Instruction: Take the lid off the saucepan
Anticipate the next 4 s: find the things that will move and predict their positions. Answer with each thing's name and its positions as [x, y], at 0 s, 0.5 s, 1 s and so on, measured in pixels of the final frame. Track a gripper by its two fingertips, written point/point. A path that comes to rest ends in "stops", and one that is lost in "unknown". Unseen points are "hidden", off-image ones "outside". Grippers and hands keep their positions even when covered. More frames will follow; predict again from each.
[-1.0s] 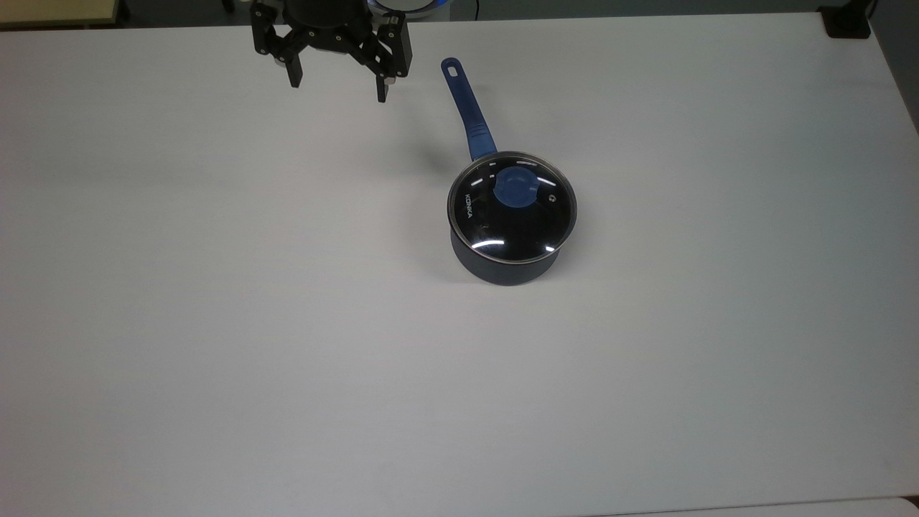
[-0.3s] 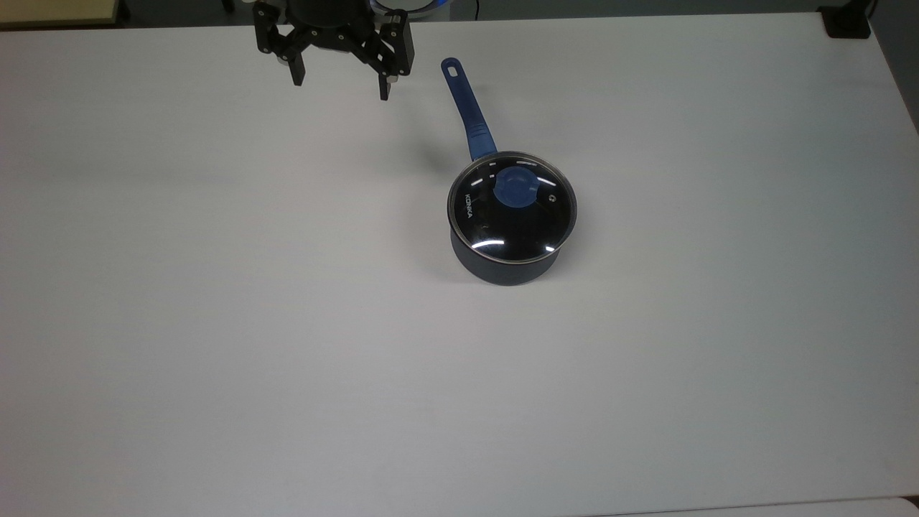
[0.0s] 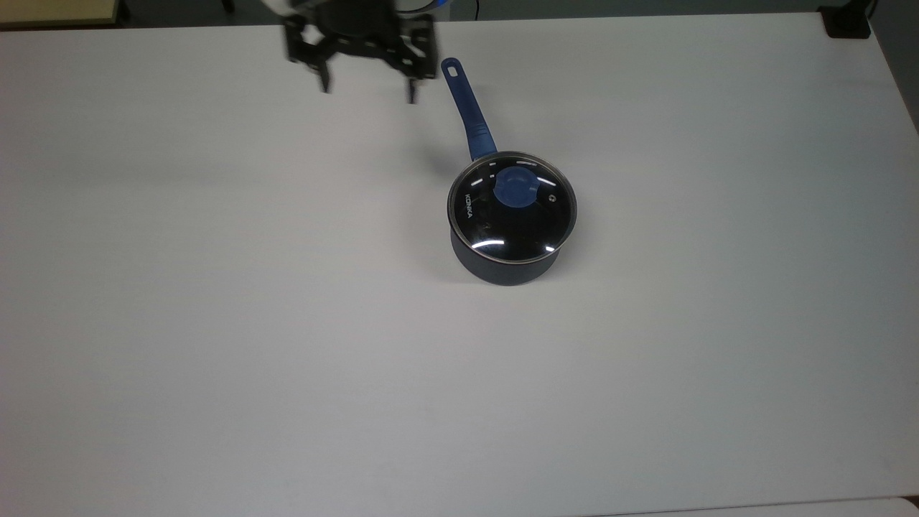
glass lid with blue knob: [513, 207] [513, 207] [513, 207] [512, 207] [494, 200] [402, 183] [349, 214] [352, 236] [352, 236]
gripper: [331, 90]/[409, 98] [460, 139]/[532, 147] [491, 183]/[558, 195] [497, 188]/[546, 197] [488, 184]/[531, 190] [375, 168]/[418, 172] [331, 200]/[371, 204] [327, 221]/[378, 225] [302, 177]/[372, 187]

